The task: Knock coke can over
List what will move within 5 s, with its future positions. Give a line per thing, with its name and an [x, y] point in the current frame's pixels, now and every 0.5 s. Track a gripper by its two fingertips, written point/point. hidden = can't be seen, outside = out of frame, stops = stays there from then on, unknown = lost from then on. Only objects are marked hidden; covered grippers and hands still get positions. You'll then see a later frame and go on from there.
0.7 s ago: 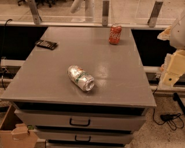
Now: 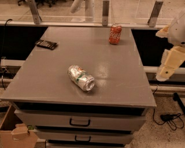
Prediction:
red Coca-Cola can: [115, 34] [115, 34] [115, 34] [115, 34] [115, 34] [115, 34] [115, 34] [100, 39] [94, 40] stops
robot gripper: [160, 79]/[157, 34] [150, 66]/[152, 30] [139, 54]/[146, 26] [128, 47]/[139, 26] [119, 44]/[131, 26] [111, 42]/[124, 27] [106, 42]/[119, 28] [102, 40]/[108, 25] [100, 40]/[99, 22] [99, 41]/[95, 20] [101, 39]/[97, 18]

